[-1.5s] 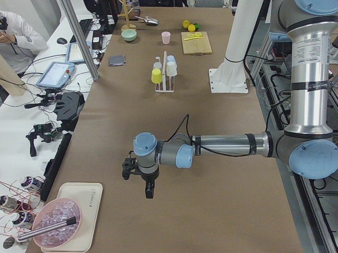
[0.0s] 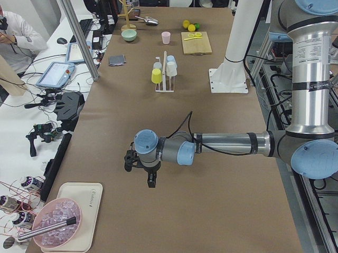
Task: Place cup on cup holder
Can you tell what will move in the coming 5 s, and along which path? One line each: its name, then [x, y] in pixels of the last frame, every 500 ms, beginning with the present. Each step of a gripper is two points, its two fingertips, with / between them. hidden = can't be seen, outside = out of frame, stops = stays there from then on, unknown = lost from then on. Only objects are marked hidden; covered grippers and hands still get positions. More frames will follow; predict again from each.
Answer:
robot's left gripper: [154, 184]/[155, 166] [157, 182]/[159, 164] [159, 182]/[161, 164] [161, 181]/[162, 163] [163, 181]/[164, 163] [171, 181]/[171, 163] [175, 183]/[174, 164] [178, 186]/[176, 167] [178, 186]/[176, 168] [172, 180]/[169, 162] [164, 181]/[162, 164]
robot's right gripper: [159, 7]/[160, 2] [159, 7]/[161, 3] [159, 7]/[161, 3] [158, 6]/[159, 2] [155, 11]/[157, 7] [151, 21]/[152, 15] [151, 30]/[152, 24] [152, 34]/[152, 30] [155, 37]/[154, 33] [157, 39]/[157, 34] [160, 41]/[159, 37]

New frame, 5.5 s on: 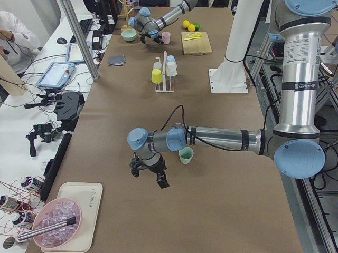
robot's left gripper: [167, 186]/[165, 170] [163, 176]/[161, 161] [153, 162]/[151, 148] [142, 156]/[140, 143] [139, 155]/[137, 143] [143, 154]/[142, 141] [151, 149]/[150, 136] [157, 155]/[157, 142] [162, 159]/[163, 146] [167, 161]/[168, 148] [169, 163]/[170, 149]

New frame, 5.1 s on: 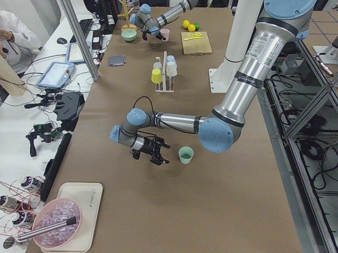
pink cup: [164, 35] [160, 29] [155, 23] [149, 19] [141, 17] [136, 19] [134, 23] [134, 27] [141, 32] [147, 36] [152, 40]
robot's left gripper: [169, 162]/[170, 149] [171, 162]/[171, 149] [173, 162]/[173, 148] [175, 161]/[175, 148] [176, 160]/[176, 147] [178, 161]/[178, 148] [180, 162]/[180, 148] [183, 162]/[183, 148] [185, 162]/[184, 148] [186, 164]/[186, 150] [188, 163]/[188, 152]
robot's right gripper: [165, 41]/[164, 37] [161, 36]/[160, 33] [156, 30]/[154, 28] [150, 23]/[147, 20] [141, 23]/[138, 20] [133, 22]/[130, 18] [129, 24]/[126, 21] [134, 32]/[130, 30] [146, 36]/[141, 35] [152, 38]/[146, 36] [151, 39]/[145, 38]

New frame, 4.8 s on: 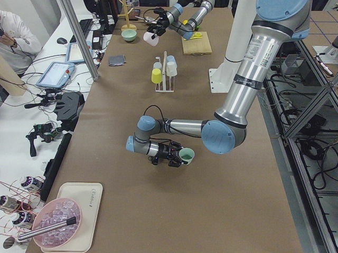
green cup: [186, 156] [187, 156] [182, 153] [173, 148] [163, 143] [146, 139] [133, 129] [123, 118] [118, 106] [129, 93] [141, 80]
pink cup: [151, 39] [153, 42] [154, 45] [153, 47] [152, 50] [155, 52] [156, 53] [158, 54] [159, 55] [159, 57] [159, 59]
robot's left gripper: [187, 163]/[187, 151] [188, 162]/[188, 152] [187, 161]/[186, 151] [177, 155]/[178, 145] [162, 150]/[163, 139] [143, 147]/[144, 136] [130, 138]/[131, 127] [124, 127]/[125, 116] [120, 115]/[122, 104] [120, 103]/[124, 92] [131, 86]/[136, 76]
robot's right gripper: [151, 39]/[145, 37] [152, 41]/[146, 40] [156, 44]/[149, 44] [154, 46]/[148, 45] [153, 49]/[147, 48] [156, 52]/[149, 51] [157, 52]/[150, 51] [158, 53]/[152, 52] stops

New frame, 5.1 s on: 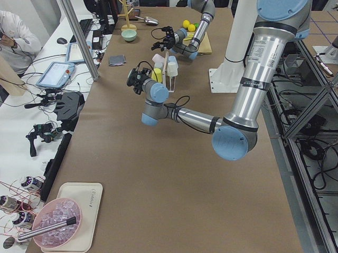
green cup: [144, 77] [154, 69] [165, 62] [169, 59] [166, 62] [163, 64] [162, 65] [165, 71] [166, 76] stops
robot's left gripper: [135, 83]/[140, 73] [150, 70]/[155, 61] [163, 63]/[169, 55] [170, 64]/[177, 56] [164, 67]/[170, 59] [161, 71]/[167, 63] [160, 71]/[166, 64] [157, 74]/[164, 64] [156, 75]/[163, 64] [139, 82]/[145, 71] [126, 101]/[131, 91]
robot's right gripper: [160, 51]/[151, 50] [158, 49]/[150, 48] [152, 44]/[143, 42] [141, 37]/[133, 35] [134, 32]/[129, 29] [133, 29]/[130, 23] [135, 28]/[132, 22] [141, 27]/[138, 19] [145, 25]/[142, 17] [153, 21]/[150, 14] [162, 14]/[160, 9]

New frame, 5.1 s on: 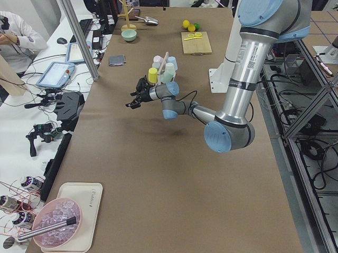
robot's left gripper: [126, 106]/[130, 96] [125, 124]/[128, 115] [122, 138]/[125, 129] [119, 154]/[123, 144] [129, 171]/[132, 159] [140, 182]/[142, 167] [149, 194]/[150, 176] [160, 200]/[159, 181] [173, 204]/[171, 184] [181, 205]/[178, 185] [179, 199]/[177, 179]
robot's right gripper: [164, 12]/[161, 7] [167, 8]/[166, 4] [168, 6]/[167, 3] stops

